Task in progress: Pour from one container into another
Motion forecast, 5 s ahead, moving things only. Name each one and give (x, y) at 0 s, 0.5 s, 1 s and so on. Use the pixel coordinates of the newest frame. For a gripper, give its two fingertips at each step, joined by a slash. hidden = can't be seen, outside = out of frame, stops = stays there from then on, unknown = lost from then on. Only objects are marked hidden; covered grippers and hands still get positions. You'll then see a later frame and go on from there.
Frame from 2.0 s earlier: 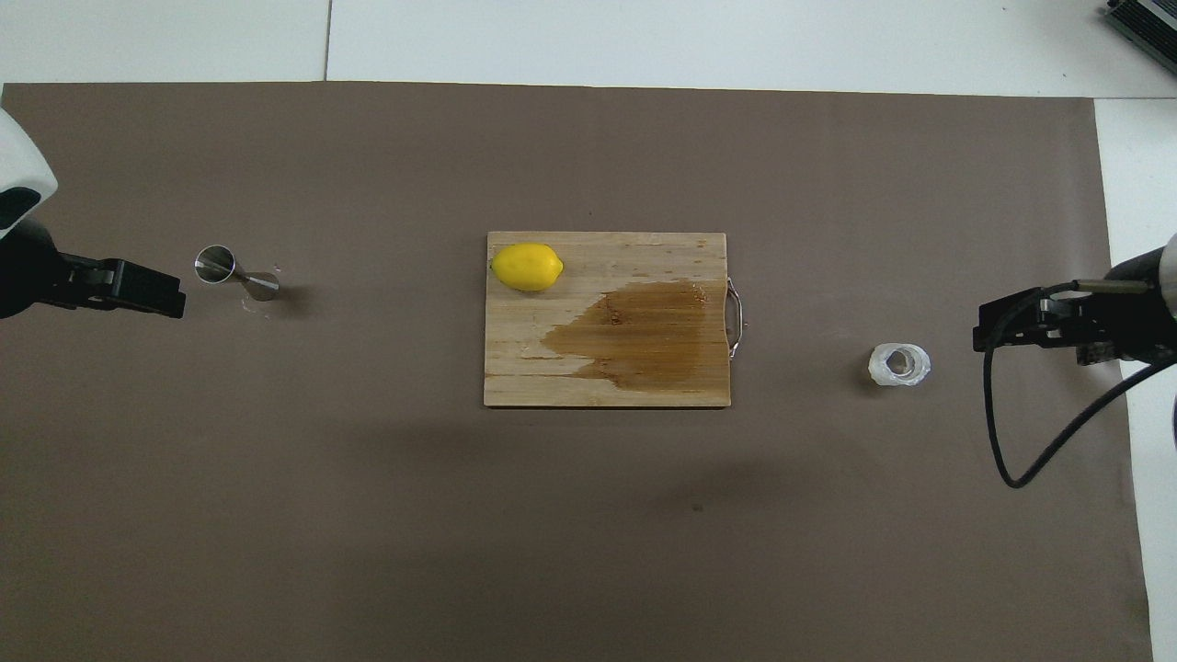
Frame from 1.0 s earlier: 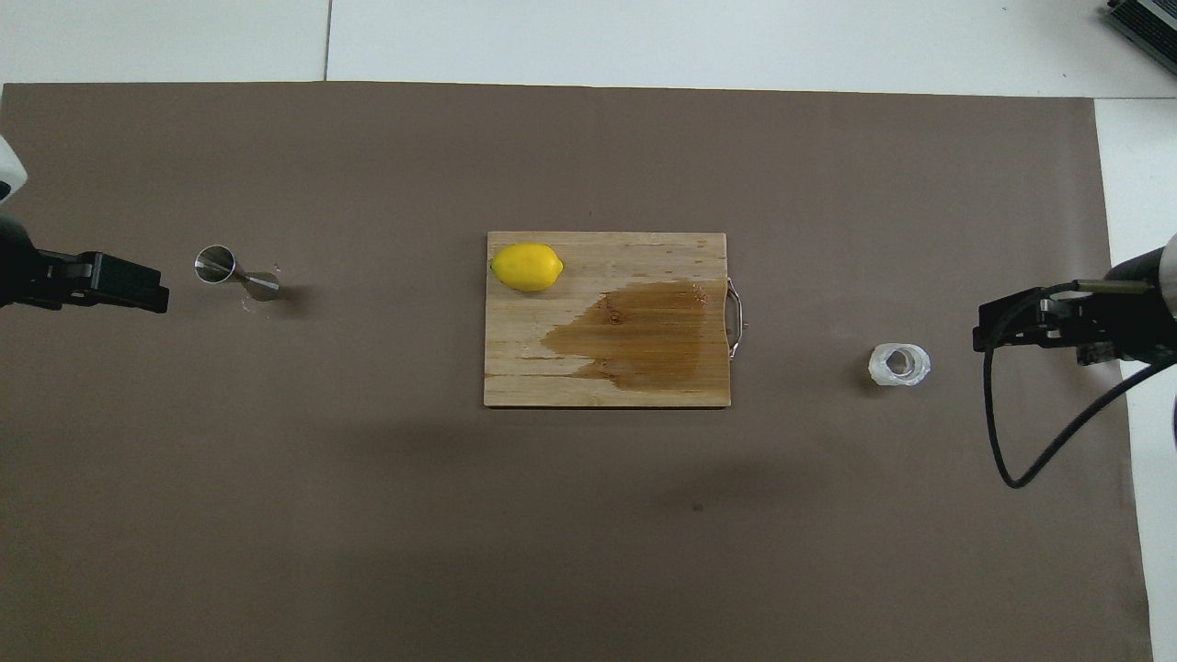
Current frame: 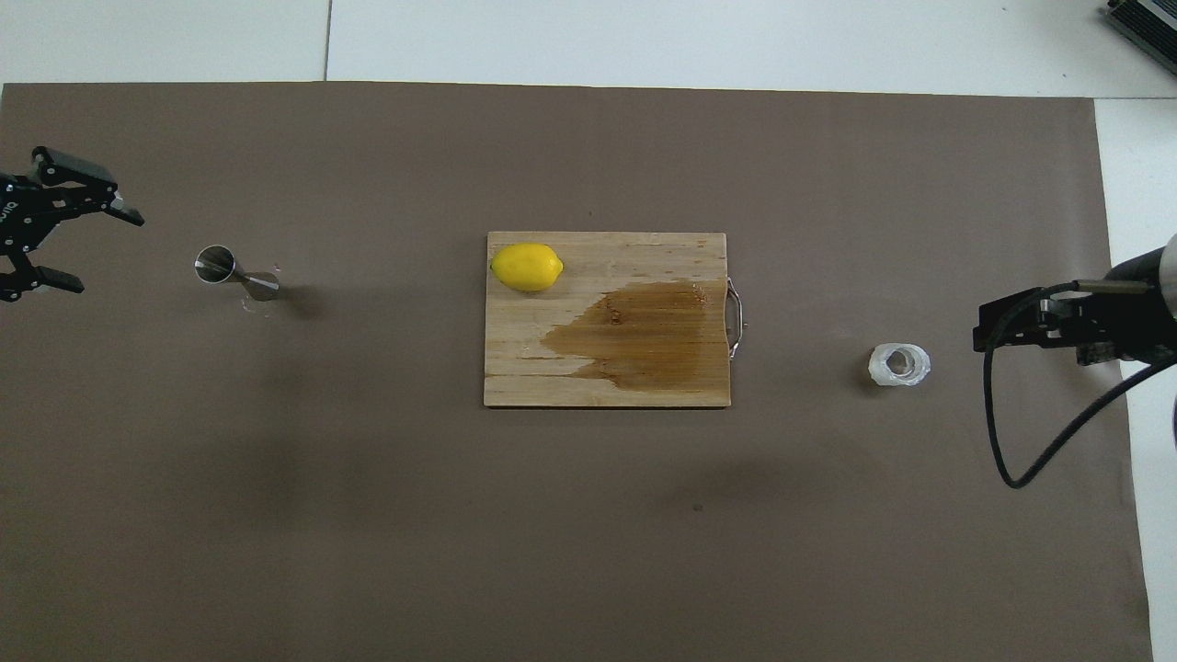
steel jigger: (237, 274) (237, 274) (237, 274) (237, 274) (237, 274) (237, 274) (237, 274) (237, 274) (238, 273) (239, 271) (258, 238)
robot's left gripper: (130, 218)/(74, 281) (126, 200)/(88, 266) (134, 192)/(107, 259) (168, 205)/(164, 272) (209, 225)/(211, 289) (232, 232)/(236, 295) (241, 237)/(246, 300) (242, 246)/(245, 297) (244, 264)/(245, 281) (244, 254)/(246, 270) (280, 228)/(281, 245)

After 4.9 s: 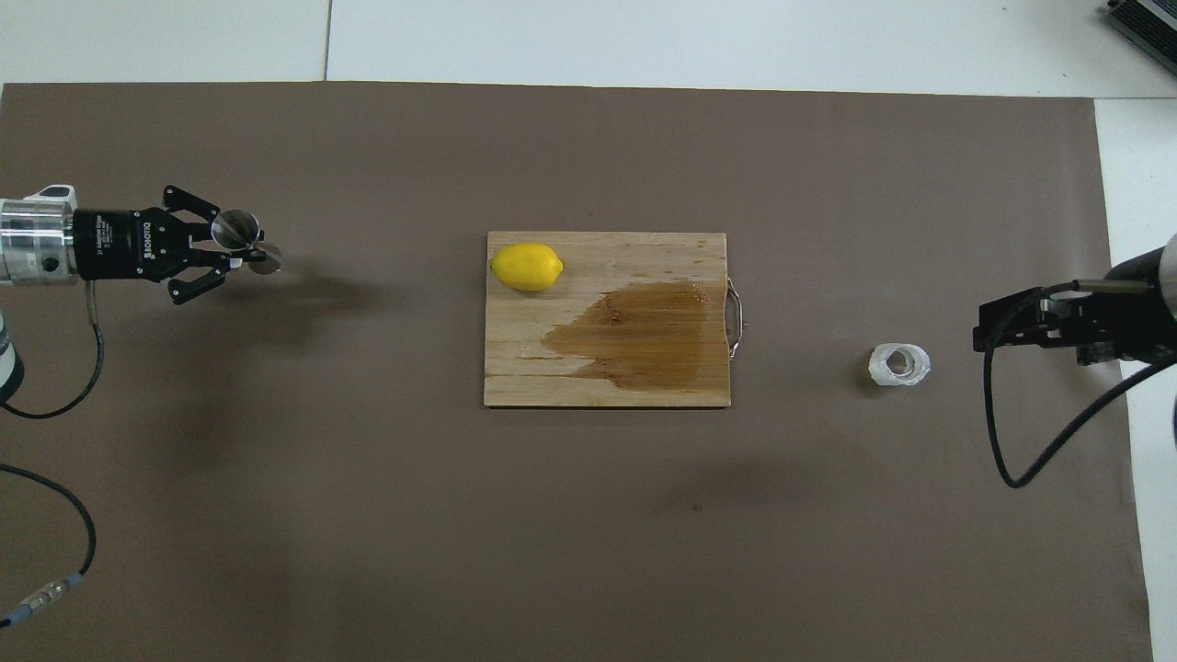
steel jigger: (246, 241) (341, 222) (429, 220) (517, 231) (588, 250) (618, 278) (621, 297) (622, 306) (618, 310) stops
robot's left gripper: (272, 229)/(273, 247) (357, 218)/(358, 236) (455, 214)/(457, 232) (534, 223)/(537, 240) (596, 242)/(601, 259) (616, 274)/(622, 290) (621, 289)/(627, 305) (617, 296)/(623, 311) (616, 301)/(621, 316) (607, 290)/(622, 330) (590, 279)/(612, 342)

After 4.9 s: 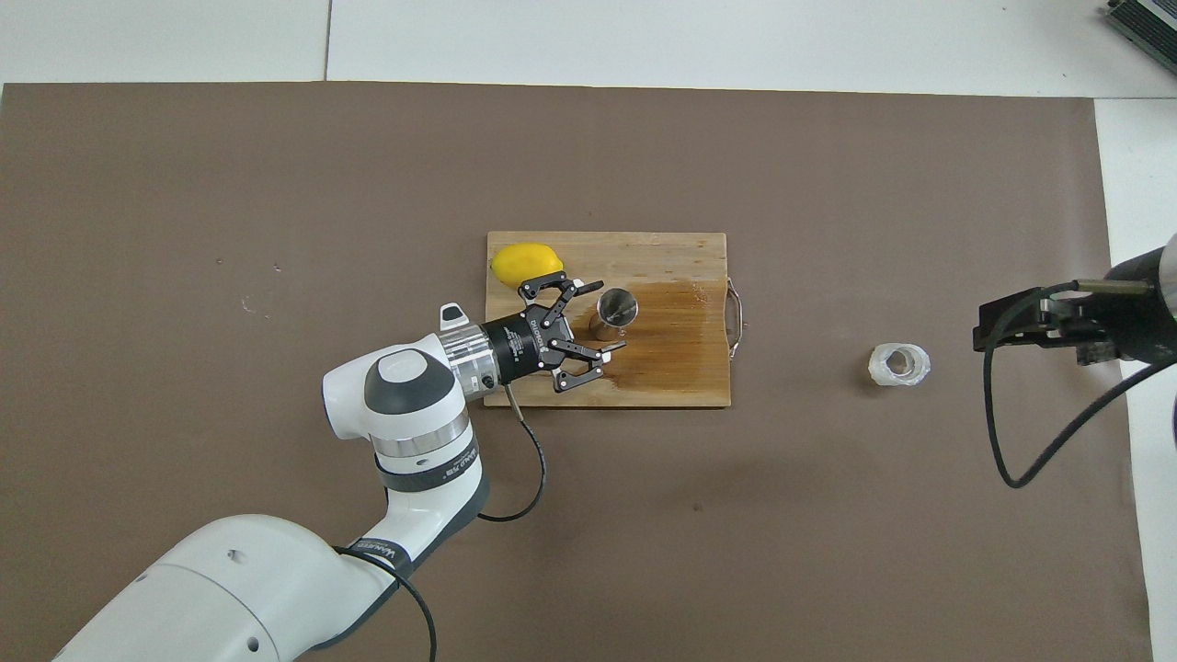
small clear glass: (899, 364) (899, 364) (899, 364) (899, 364) (899, 364) (899, 364) (899, 364) (899, 364) (898, 364) (886, 352) (819, 304)
robot's left gripper: (589, 277)/(614, 339) (590, 291)/(603, 356) (576, 317)/(575, 386) (518, 323)/(492, 382) (415, 307)/(357, 349) (274, 291)/(187, 299) (206, 278)/(101, 274) (191, 290)/(85, 286) (205, 297)/(104, 292) stops
robot's right gripper: (1078, 352)/(981, 340) (1099, 363)/(1001, 348) (1095, 347)/(1004, 365) (1094, 296)/(1041, 365) (1068, 304)/(1052, 380) (993, 307)/(994, 376) (931, 325)/(933, 391) (889, 333)/(894, 396) (875, 344)/(878, 383) (860, 326)/(862, 360) (764, 287)/(764, 324)

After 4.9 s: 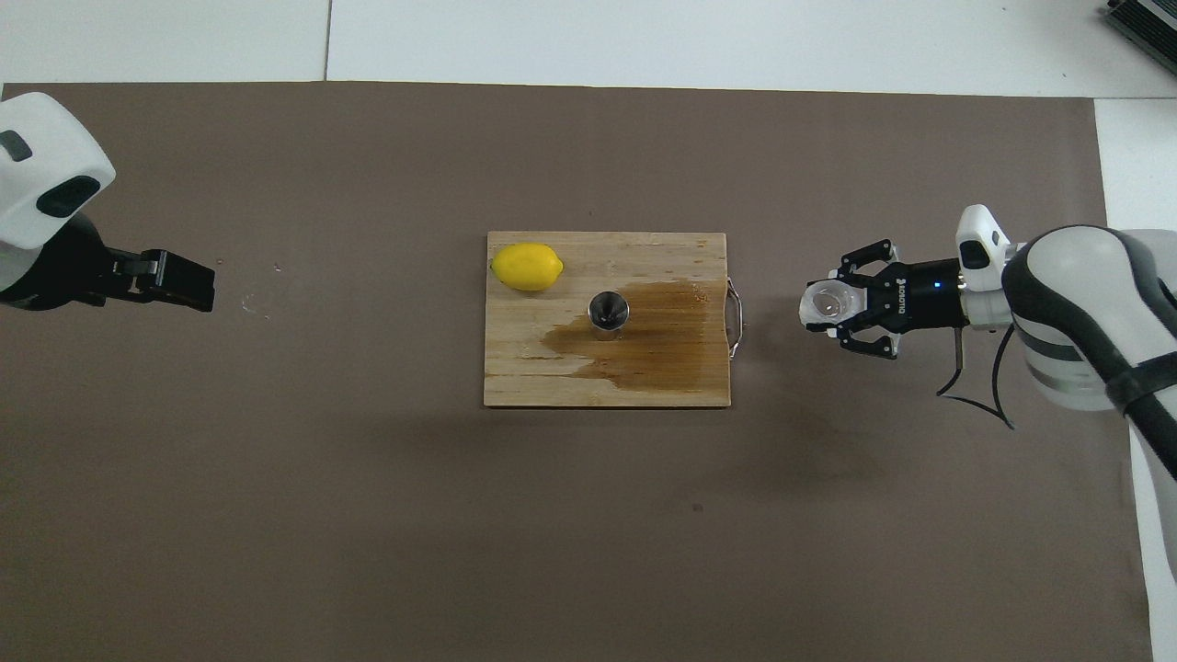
small clear glass: (831, 303) (727, 313) (694, 310) (666, 311) (647, 314) (635, 314) (631, 312) (627, 311) (626, 308) (622, 303) (637, 291)
robot's right gripper: (775, 286)/(774, 322) (719, 301)/(717, 338) (691, 303)/(685, 341) (668, 300)/(662, 340) (654, 297)/(648, 337) (649, 290)/(643, 330) (645, 289)/(639, 328) (644, 291)/(639, 330) (646, 290)/(640, 328) (635, 289)/(629, 328) (649, 267)/(645, 307)

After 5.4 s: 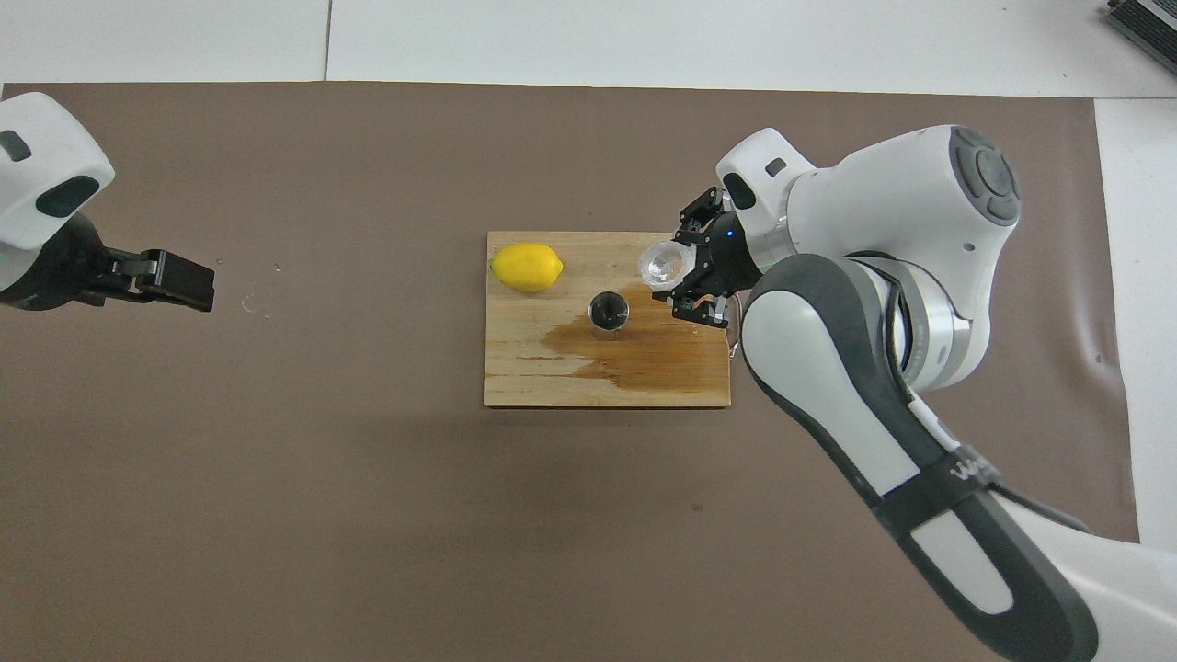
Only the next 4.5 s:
small clear glass: (666, 267) (779, 283) (837, 323) (881, 362) stops
robot's right gripper: (684, 247)/(682, 288) (758, 268)/(759, 306) (834, 325)/(839, 361) (858, 348)/(863, 382) (861, 321)/(871, 386) (884, 323)/(886, 392) (867, 323)/(836, 373) (884, 339)/(823, 366) (969, 336)/(883, 339) (1084, 310)/(980, 306)

